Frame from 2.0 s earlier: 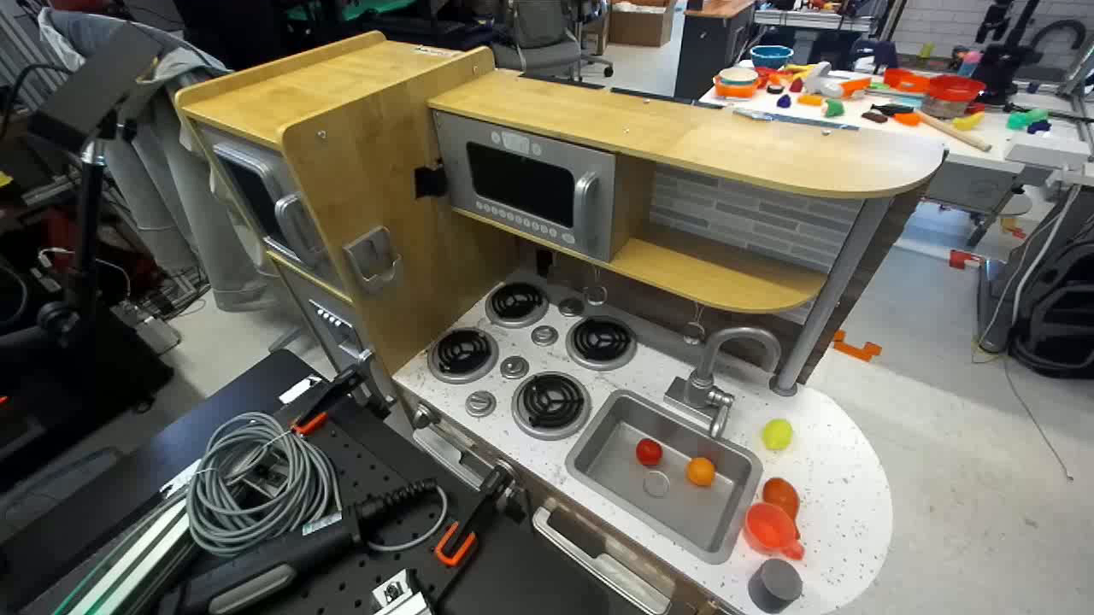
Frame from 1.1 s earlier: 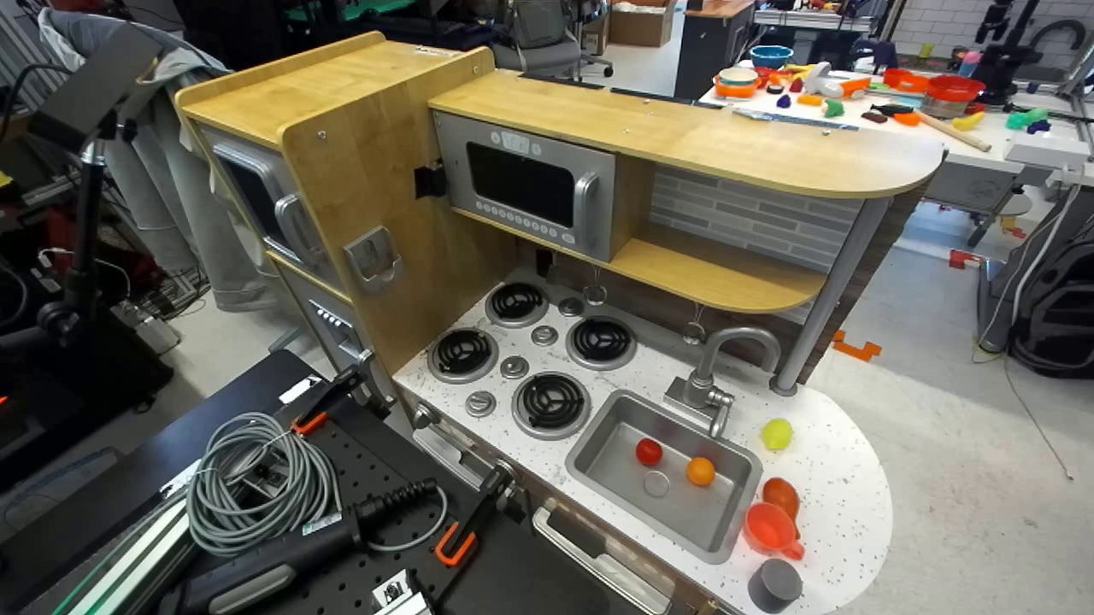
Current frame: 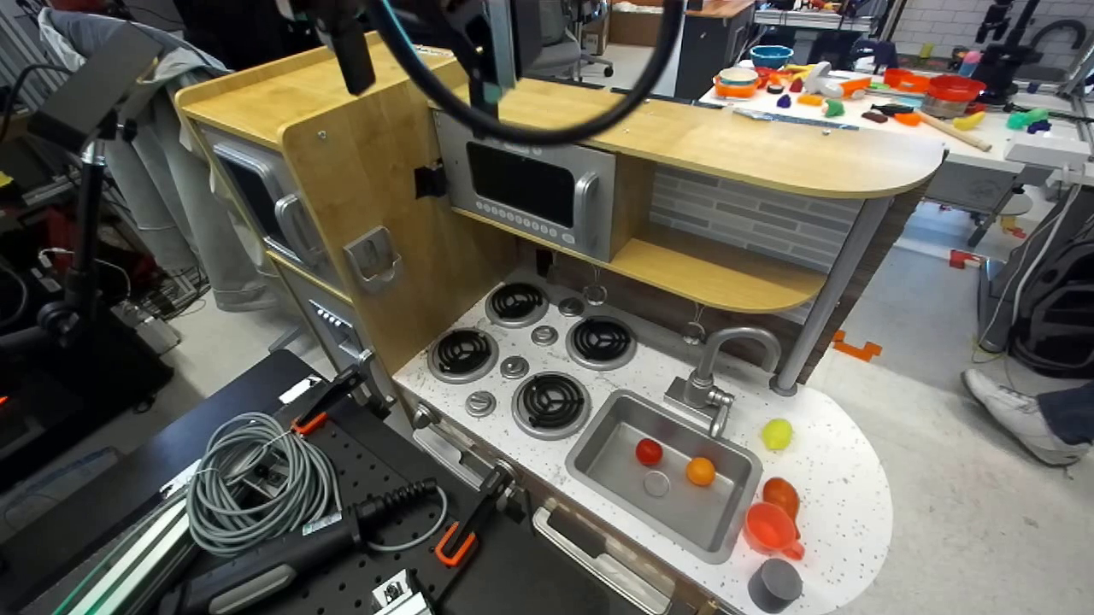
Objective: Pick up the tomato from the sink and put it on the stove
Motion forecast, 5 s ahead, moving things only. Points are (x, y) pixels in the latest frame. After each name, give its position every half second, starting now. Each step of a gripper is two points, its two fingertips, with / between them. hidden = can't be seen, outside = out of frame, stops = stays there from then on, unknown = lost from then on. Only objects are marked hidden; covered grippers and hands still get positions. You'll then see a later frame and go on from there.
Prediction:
gripper: (486, 135)/(373, 97) (580, 377)/(494, 337) (611, 531)/(543, 474) (662, 583)/(600, 521) (690, 581)/(634, 526) (709, 541)/(651, 500) (695, 508)/(641, 473) (674, 478)/(623, 448) (682, 473)/(632, 445) (683, 477)/(633, 451) (680, 481)/(631, 456)

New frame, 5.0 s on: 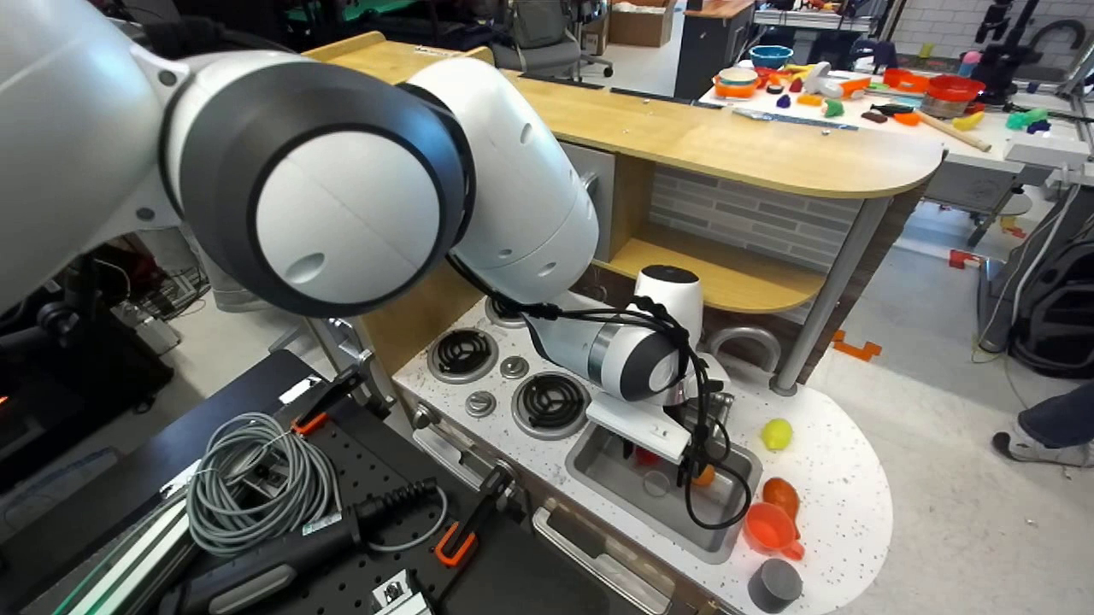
red toy tomato: (648, 453) (648, 453) (648, 453) (651, 454) (655, 456) (652, 449) (598, 424) (565, 411) stops
gripper: (680, 481)/(631, 456) (678, 485)/(630, 461) (679, 476)/(631, 454) (663, 457)/(631, 444) (669, 464)/(645, 454) (677, 457)/(651, 445) (616, 435)/(591, 423) (581, 420)/(557, 411) stops

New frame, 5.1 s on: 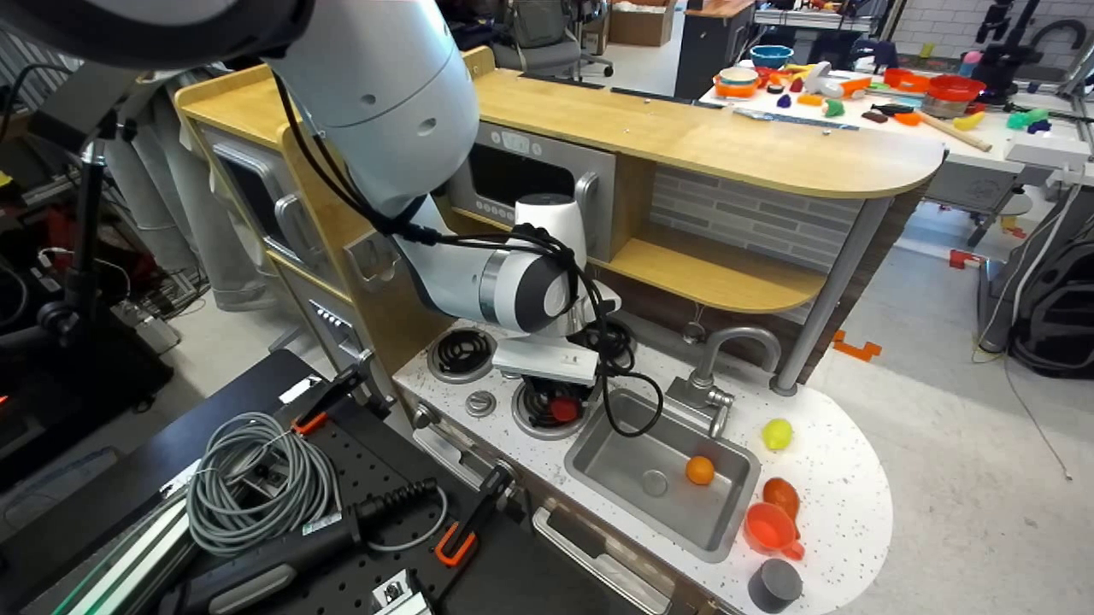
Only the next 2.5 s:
gripper: (581, 412)/(556, 408) (571, 409)/(546, 405) (577, 415)/(535, 408) (603, 408)/(551, 399) (625, 428)/(566, 408) (635, 461)/(563, 431)

